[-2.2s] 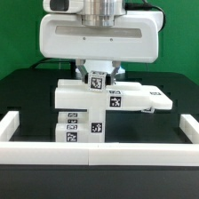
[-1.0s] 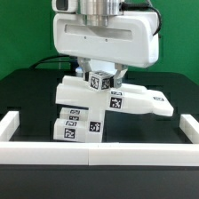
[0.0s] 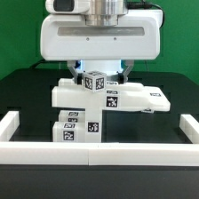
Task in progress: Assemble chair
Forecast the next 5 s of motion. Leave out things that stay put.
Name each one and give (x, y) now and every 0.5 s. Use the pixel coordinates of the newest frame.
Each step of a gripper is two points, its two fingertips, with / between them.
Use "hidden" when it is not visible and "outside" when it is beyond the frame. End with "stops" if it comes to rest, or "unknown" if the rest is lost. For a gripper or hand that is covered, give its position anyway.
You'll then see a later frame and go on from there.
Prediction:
gripper: (82, 84)/(117, 83) (80, 86)/(112, 81) (85, 85)/(105, 82) (88, 84)/(102, 82) (88, 84)/(103, 83) (89, 83)/(103, 84) (91, 82)/(105, 85) (90, 82)/(101, 85) (90, 83)/(98, 86) (92, 82)/(100, 87) (87, 81)/(112, 88)

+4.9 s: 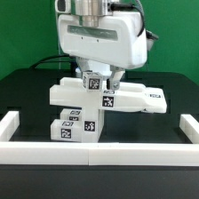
white chair assembly: (101, 106) (101, 106) (101, 106) (101, 106) (101, 105) (101, 105) (101, 105) (102, 105) (103, 105) (105, 106) (106, 106)
gripper: (88, 81)/(110, 88) (83, 82)/(115, 86) (77, 84)/(113, 84) (77, 86)/(111, 82) (86, 85)/(100, 83) (84, 85)/(99, 84) (84, 85)/(98, 85) (85, 84)/(98, 86) (88, 84)/(97, 87) (91, 83)/(97, 87) (88, 81)/(102, 89)

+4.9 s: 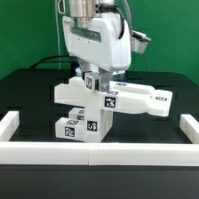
white chair assembly: (106, 106) (106, 106) (106, 106) (106, 106) (106, 106) (106, 106) (106, 106) (108, 106) (115, 107) stops
white cube nut: (95, 82) (96, 82) (96, 82) (96, 82) (96, 82) (96, 82) (95, 82) (95, 82) (97, 82) (99, 82) (100, 82)
gripper: (88, 82)/(101, 89) (83, 81)/(109, 87) (81, 84)/(115, 87) (80, 86)/(115, 85) (85, 86)/(106, 85) (88, 86)/(103, 85) (88, 85)/(102, 86) (89, 85)/(102, 87) (92, 84)/(102, 87) (89, 83)/(109, 89) (84, 84)/(117, 88)

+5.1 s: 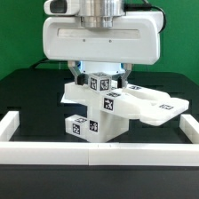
white chair assembly: (116, 108) (116, 108) (116, 108) (115, 108) (115, 108) (116, 108) (121, 110) (125, 111) stops
white cube nut: (100, 82) (100, 82) (100, 82) (99, 83) (98, 83) (96, 83) (97, 83) (99, 83) (100, 83) stops
gripper: (83, 84)/(118, 87) (81, 86)/(117, 85) (81, 88)/(114, 84) (90, 87)/(104, 85) (89, 86)/(104, 86) (89, 86)/(104, 87) (91, 85)/(104, 87) (94, 85)/(105, 88) (86, 84)/(116, 89) (85, 86)/(121, 88) (84, 88)/(119, 86)

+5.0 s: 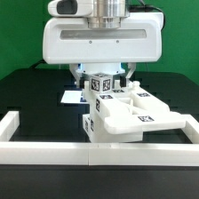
white chair assembly: (125, 111) (125, 111) (124, 111) (119, 113) (114, 114) stops
gripper: (84, 88)/(119, 86) (83, 89)/(115, 85) (89, 88)/(109, 86) (92, 88)/(106, 87) (92, 87)/(107, 87) (86, 85)/(114, 87) (89, 75)/(123, 76) (90, 73)/(124, 73) (113, 67)/(145, 66) (124, 68)/(155, 68) (129, 81)/(157, 82)

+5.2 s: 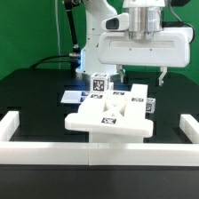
white cube nut: (148, 106) (148, 106) (148, 106) (148, 106) (147, 105) (147, 105) (147, 101) (147, 81) (144, 73) (145, 69) (147, 69)
gripper: (128, 84)/(156, 85) (130, 88)/(157, 90) (134, 95)/(161, 97) (135, 99)/(161, 102) (135, 103)/(160, 107) (138, 105)/(156, 107) (142, 104)/(153, 105) (142, 82)/(154, 83) (138, 75)/(150, 76) (139, 70)/(153, 70) (140, 70)/(154, 70)

